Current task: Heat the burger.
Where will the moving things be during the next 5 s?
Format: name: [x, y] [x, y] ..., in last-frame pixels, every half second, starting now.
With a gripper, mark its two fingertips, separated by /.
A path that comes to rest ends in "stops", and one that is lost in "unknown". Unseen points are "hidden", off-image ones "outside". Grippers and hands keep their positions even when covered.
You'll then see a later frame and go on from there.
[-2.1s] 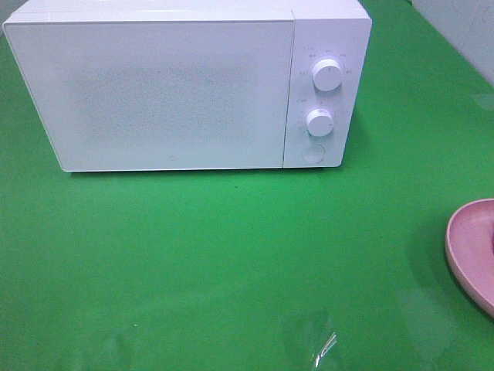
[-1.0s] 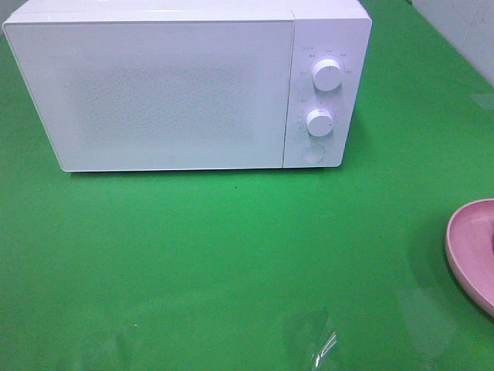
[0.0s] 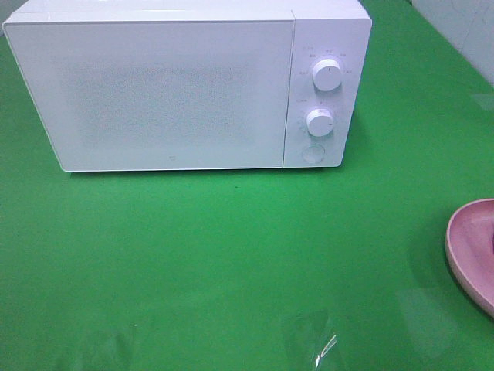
black gripper: outside outside outside [386, 132]/[394, 132] [339, 150]/[347, 150] [330, 142]/[337, 144] [336, 149]/[340, 154] [338, 167]/[339, 174] [332, 173]/[333, 179] [321, 172]/[322, 178] [316, 162]/[316, 169]

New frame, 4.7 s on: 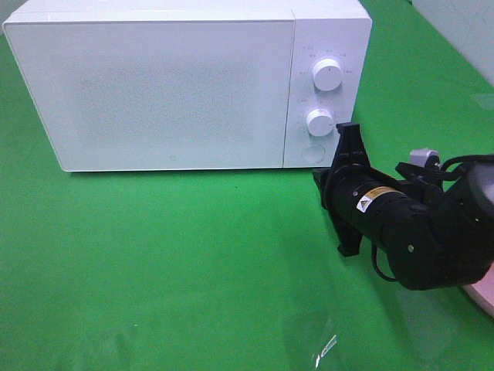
white microwave door: [158, 96] [158, 96] [158, 96] [158, 96] [158, 96] [158, 96] [155, 105] [136, 130] [98, 167] [82, 179] [82, 179]
black gripper: [316, 172]/[316, 178] [316, 156]/[316, 162] [314, 153]/[315, 159] [313, 150]/[314, 156] [309, 148]/[310, 154] [307, 148]/[308, 154] [307, 148]/[307, 154] [306, 148]/[307, 154] [308, 148]/[308, 154] [309, 157]/[310, 163] [307, 176]/[309, 182]

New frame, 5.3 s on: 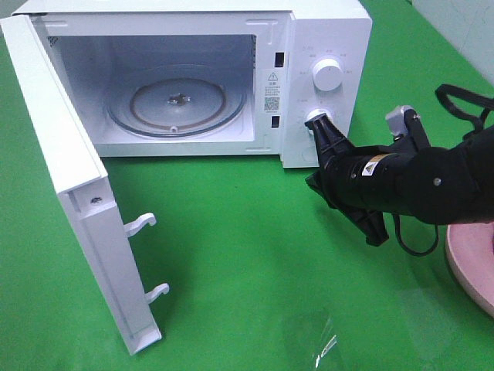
black gripper: [307, 179]/[310, 184] [313, 211]/[316, 216] [354, 250]/[361, 253] [363, 252]/[395, 241] [374, 247]/[445, 222] [427, 241]/[489, 220] [448, 242]/[492, 224] [438, 263]/[492, 245] [435, 278]/[489, 264] [439, 280]/[478, 267] [437, 291]/[463, 276]

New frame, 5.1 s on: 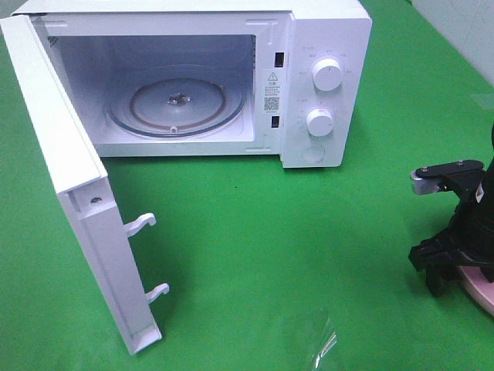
pink plate: [492, 261] [492, 259] [492, 257] hidden hidden hidden hidden [487, 239] [471, 241] [461, 229] [448, 223]
burger with lettuce: hidden hidden hidden hidden hidden hidden hidden hidden [474, 190] [466, 179] [450, 175]
black gripper: [436, 294]/[460, 278] [455, 290]/[473, 278] [475, 287]/[485, 278] [487, 286]/[492, 277] [492, 280]/[492, 271] [490, 276]/[492, 267] [484, 270]/[489, 261] [471, 265]/[476, 255] [458, 268]/[462, 256] [455, 259]/[459, 247] [453, 255]/[456, 241]

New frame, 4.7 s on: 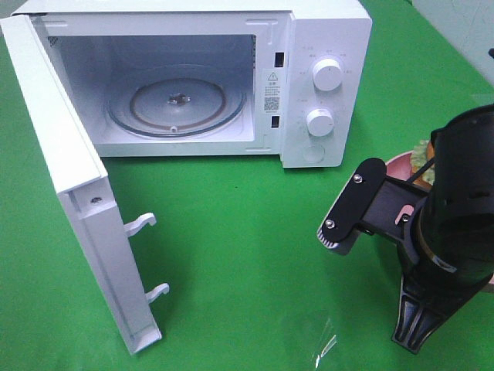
pink plate: [457, 223] [443, 223] [428, 223] [410, 222] [375, 218] [339, 204] [321, 200] [309, 197] [302, 195] [294, 183] [268, 178]
burger with lettuce: [462, 173] [443, 176] [424, 179] [399, 180] [352, 176] [313, 164] [293, 163] [282, 162] [274, 161] [268, 150] [245, 146]
black gripper: [455, 254]/[458, 241] [451, 255]/[454, 241] [448, 256]/[451, 241] [440, 257]/[442, 241] [413, 251]/[415, 235] [385, 234]/[386, 219] [378, 227]/[378, 212] [380, 219]/[380, 205] [377, 215]/[377, 201] [368, 199]/[368, 185] [334, 189]/[334, 176]

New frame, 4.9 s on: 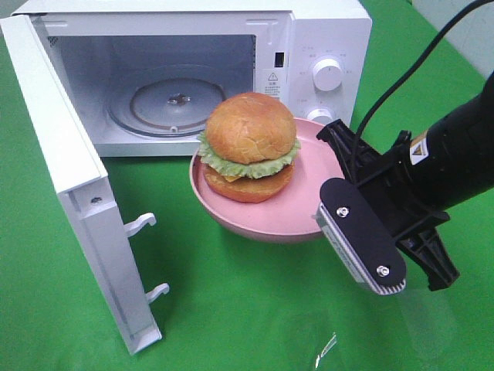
pink plate: [272, 179] [252, 173] [231, 164] [211, 153] [195, 145] [184, 134] [178, 122] [173, 110] [175, 104] [179, 101] [183, 98]
burger with lettuce: [249, 147] [230, 142] [210, 135] [189, 124] [176, 116] [164, 107] [161, 93] [158, 79] [160, 74] [164, 71] [168, 69]
black gripper: [340, 191]/[340, 178] [308, 183]/[308, 169] [278, 173]/[278, 160] [249, 163]/[249, 151] [228, 153]/[229, 141] [211, 144]/[212, 133] [202, 131]/[202, 121] [192, 119]/[193, 109] [189, 114]/[190, 104] [190, 110]/[191, 101] [194, 106]/[195, 97]

